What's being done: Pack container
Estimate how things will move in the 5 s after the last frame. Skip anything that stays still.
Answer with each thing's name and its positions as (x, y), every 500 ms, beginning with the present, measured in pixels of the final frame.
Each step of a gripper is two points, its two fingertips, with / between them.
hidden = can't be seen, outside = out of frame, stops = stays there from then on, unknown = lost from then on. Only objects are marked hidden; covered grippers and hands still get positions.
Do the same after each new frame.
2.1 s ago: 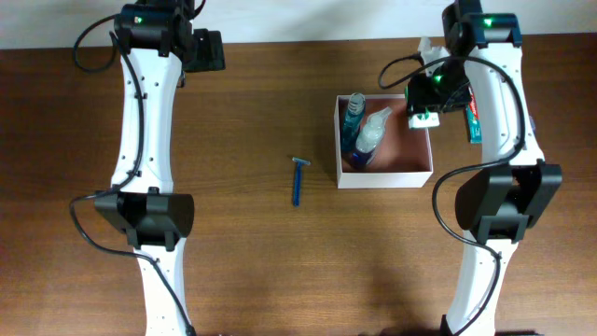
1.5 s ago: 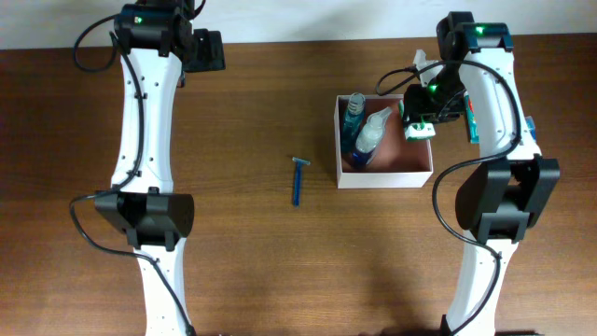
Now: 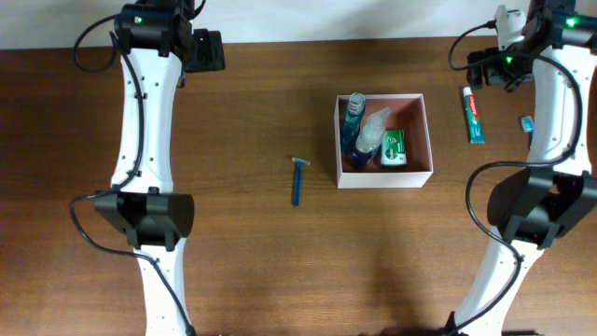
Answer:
teal toothpaste tube: (474, 116) (474, 116) (474, 116) (474, 116) (474, 116) (473, 116) (479, 109) (473, 151) (473, 157) (471, 157) (464, 158)
robot's right gripper: (469, 77)/(514, 70) (450, 109)/(489, 103) (452, 114)/(488, 108) (449, 122)/(484, 117) (457, 124)/(486, 120) (466, 122)/(477, 121) (474, 118)/(478, 118) (479, 102)/(484, 103) (477, 100)/(492, 103) (477, 138)/(494, 142) (458, 159)/(474, 163)

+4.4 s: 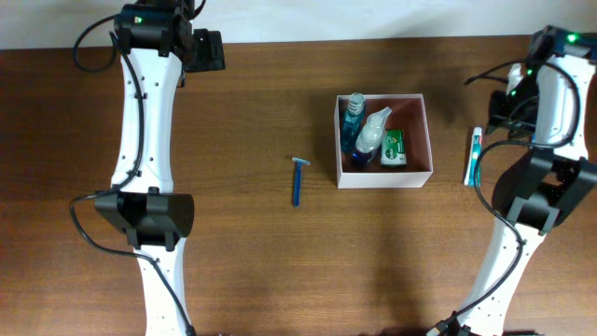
teal toothpaste tube: (473, 157) (465, 158) (465, 163) (467, 163) (456, 148) (440, 132) (424, 124) (414, 139) (409, 148) stops
robot's right gripper: (486, 133)/(503, 137) (458, 159)/(474, 162) (463, 158)/(470, 160) (460, 166)/(464, 167) (461, 115)/(465, 116) (418, 107)/(423, 107) (419, 116)/(424, 116) (412, 136)/(419, 136) (413, 132)/(425, 132) (505, 90)/(546, 96) (530, 130)/(571, 133)

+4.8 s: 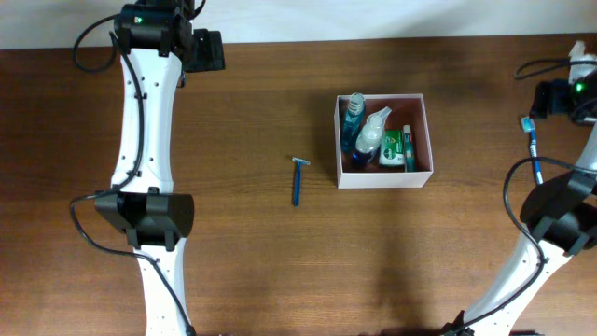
blue and white toothbrush: (534, 153) (534, 153) (534, 153) (534, 153) (532, 147) (515, 134) (461, 118) (411, 104) (396, 109) (391, 121) (391, 131)
robot's right gripper: (531, 116)/(574, 121) (519, 154)/(556, 155) (509, 172)/(545, 173) (520, 173)/(541, 173) (531, 177)/(531, 177) (519, 138)/(519, 138) (445, 112)/(445, 112) (409, 123)/(410, 123) (386, 128)/(387, 128) stops

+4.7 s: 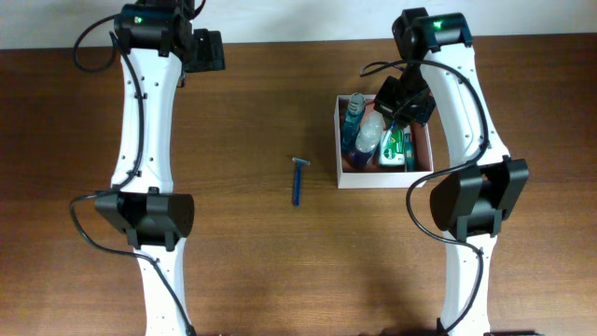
blue and white toothbrush: (393, 126) (389, 133) (386, 141) stops
robot's left gripper: (164, 64)/(213, 60) (164, 64)/(213, 60) (164, 64)/(213, 60) (164, 64)/(213, 60) (164, 64)/(213, 59) (164, 67)/(213, 63) (179, 70)/(226, 64) (180, 95)/(227, 90) (212, 116)/(258, 116) (235, 149)/(280, 150) (260, 162)/(302, 164)
robot's right gripper: (389, 129)/(390, 129) (379, 125)/(396, 135) (404, 115)/(428, 131) (491, 106)/(522, 141) (569, 129)/outside outside stops

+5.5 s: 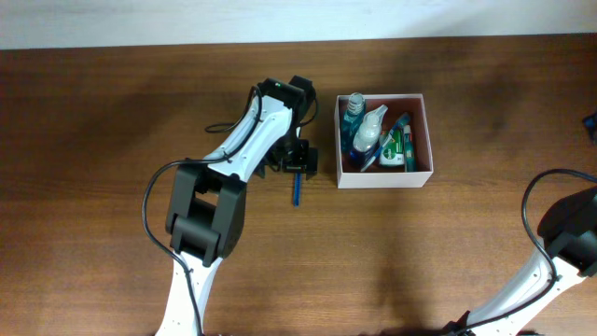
blue razor: (298, 180) (298, 180) (298, 180) (284, 169) (256, 140) (239, 122) hidden hidden hidden hidden (408, 158)
robot's left gripper: (266, 178)/(307, 179) (268, 185)/(308, 189) (274, 185)/(306, 188) (289, 186)/(291, 187) (273, 175)/(275, 175) (239, 97)/(241, 97) (296, 46)/(299, 47) (369, 64)/(372, 65) (400, 108)/(402, 109) (413, 133)/(416, 135) (387, 119)/(411, 135)

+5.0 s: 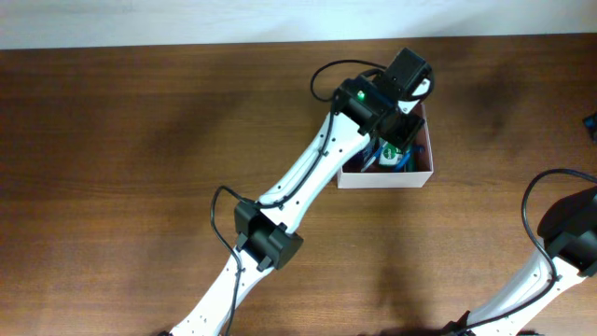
robot's left gripper: (387, 119)/(411, 135) (348, 55)/(396, 80) (195, 48)/(253, 58) (99, 41)/(168, 40) (30, 81)/(106, 69) (2, 141)/(79, 121) (9, 151)/(86, 130) (9, 150)/(86, 130) (10, 151)/(86, 130) (16, 168)/(91, 147) (50, 142)/(118, 127)

